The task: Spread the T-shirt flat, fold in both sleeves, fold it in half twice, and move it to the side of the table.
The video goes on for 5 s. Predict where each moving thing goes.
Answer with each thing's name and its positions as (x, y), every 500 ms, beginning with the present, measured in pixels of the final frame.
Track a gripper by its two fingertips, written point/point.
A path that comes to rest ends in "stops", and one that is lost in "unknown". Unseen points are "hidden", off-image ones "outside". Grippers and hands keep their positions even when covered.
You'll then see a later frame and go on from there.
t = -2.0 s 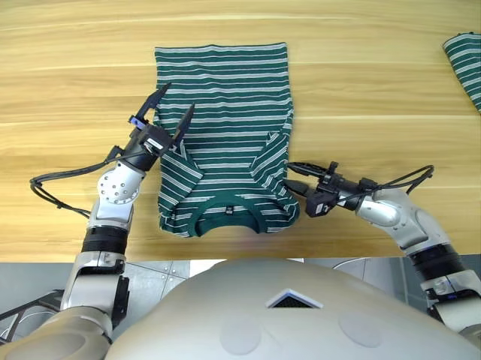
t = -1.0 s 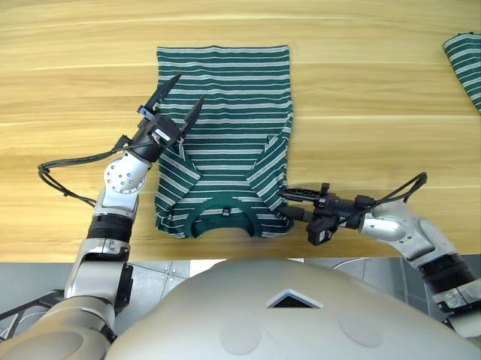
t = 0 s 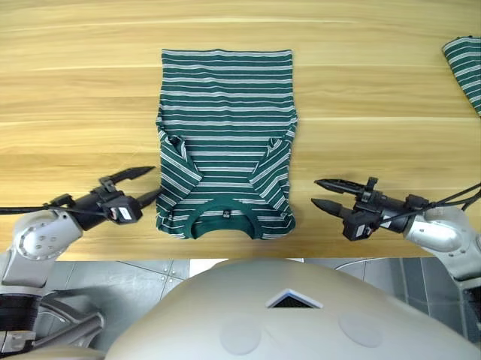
green striped T-shirt: (226, 142) (229, 143) (229, 143) (229, 143) (230, 143) (230, 142) (228, 136) (227, 128) (232, 147) (228, 111) (228, 99)
left gripper: (156, 167)/(164, 189) (168, 174)/(171, 196) (134, 190)/(138, 210) (170, 202)/(170, 220) (188, 212)/(186, 222) (192, 209)/(189, 214) (187, 196)/(184, 202) (176, 182)/(174, 187) (194, 214)/(192, 220) (161, 110)/(165, 117) (170, 66)/(174, 71)
right gripper: (314, 182)/(310, 200) (298, 192)/(299, 208) (295, 198)/(298, 214) (295, 196)/(298, 213) (297, 202)/(301, 219) (295, 205)/(298, 223) (296, 198)/(298, 212) (302, 187)/(304, 193) (304, 201)/(306, 207) (304, 87)/(303, 94) (295, 41)/(292, 49)

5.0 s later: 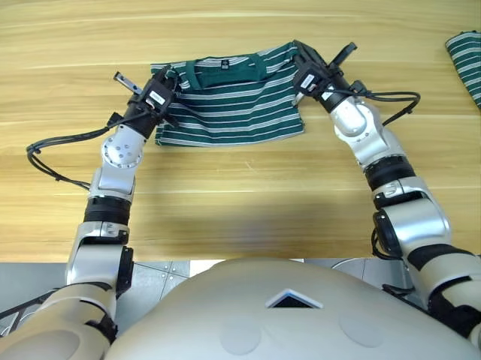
green striped T-shirt: (228, 99) (227, 96) (226, 95) (232, 95) (257, 108) (286, 124) (303, 133) (303, 138) (302, 142) stops
left gripper: (170, 66)/(174, 71) (157, 60)/(172, 71) (86, 39)/(113, 34) (44, 29)/(71, 14) (111, 63)/(129, 60) (202, 106)/(209, 120) (261, 112)/(264, 141) (262, 117)/(264, 143) (262, 130)/(262, 156) (256, 101)/(265, 133) (269, 123)/(274, 154)
right gripper: (295, 41)/(292, 49) (289, 31)/(278, 51) (259, 30)/(249, 56) (210, 86)/(212, 101) (236, 118)/(235, 131) (281, 139)/(274, 156) (311, 158)/(302, 176) (311, 173)/(304, 188) (335, 178)/(329, 195) (352, 122)/(339, 143) (342, 82)/(327, 105)

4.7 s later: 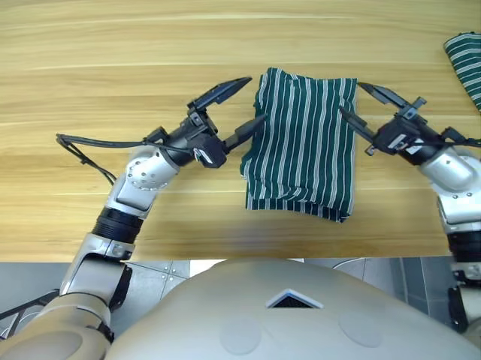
green striped T-shirt: (302, 143) (304, 144) (300, 153) (305, 141) (307, 140) (308, 140) (306, 141) (279, 126) (269, 135) (269, 139) (269, 140)
left gripper: (252, 78)/(268, 115) (281, 154)/(279, 181) (277, 161)/(274, 190) (295, 142)/(297, 172) (302, 160)/(302, 188) (298, 153)/(301, 183) (277, 86)/(297, 124) (190, 29)/(223, 61) (188, 59)/(213, 88) (163, 79)/(185, 107) (184, 140)/(191, 165)
right gripper: (358, 83)/(339, 107) (331, 82)/(319, 103) (313, 97)/(304, 113) (313, 84)/(303, 102) (305, 78)/(295, 96) (314, 88)/(306, 106) (336, 146)/(329, 162) (280, 119)/(284, 132) (282, 140)/(284, 151) (299, 116)/(293, 135) (303, 152)/(301, 171)

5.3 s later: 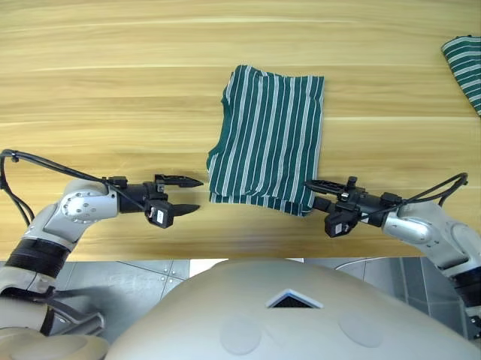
green striped T-shirt: (269, 140) (269, 140) (269, 140) (269, 134) (269, 129) (265, 138) (263, 137) (266, 121) (266, 108) (269, 93) (271, 79)
left gripper: (204, 184)/(201, 206) (216, 185)/(213, 202) (228, 186)/(225, 198) (231, 181)/(228, 190) (233, 175)/(232, 182) (223, 184)/(223, 190) (215, 161)/(216, 167) (217, 112)/(220, 117) (219, 89)/(225, 96) (205, 62)/(225, 79) (153, 54)/(190, 67)
right gripper: (304, 183)/(306, 200) (303, 185)/(306, 199) (301, 187)/(305, 198) (300, 177)/(303, 186) (298, 167)/(302, 174) (305, 171)/(307, 178) (311, 150)/(312, 157) (311, 100)/(310, 107) (306, 68)/(302, 79) (315, 41)/(298, 67) (335, 30)/(313, 49)

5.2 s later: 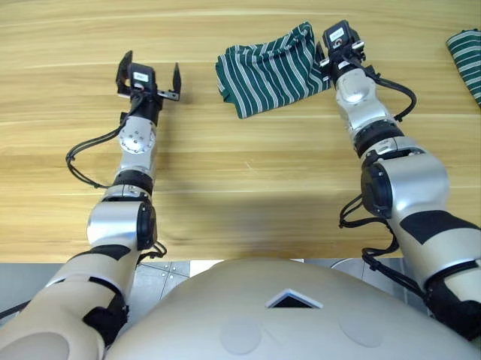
green striped T-shirt: (272, 74) (271, 74) (265, 99) (242, 160) (242, 160) (242, 160) (243, 158) (242, 155) (258, 130) (356, 77) (447, 118)
left gripper: (132, 50)/(177, 62) (98, 69)/(145, 66) (114, 66)/(161, 66) (123, 58)/(171, 65) (126, 53)/(176, 63) (132, 52)/(181, 61) (139, 57)/(185, 65) (133, 52)/(180, 59) (111, 51)/(159, 52) (94, 65)/(142, 61) (47, 103)/(95, 90)
right gripper: (343, 25)/(319, 42) (304, 42)/(294, 66) (276, 79)/(278, 102) (260, 97)/(247, 129) (263, 132)/(255, 158) (272, 106)/(264, 131) (287, 46)/(271, 75) (292, 35)/(269, 65) (271, 100)/(256, 122) (388, 66)/(362, 74) (479, 97)/(466, 112)

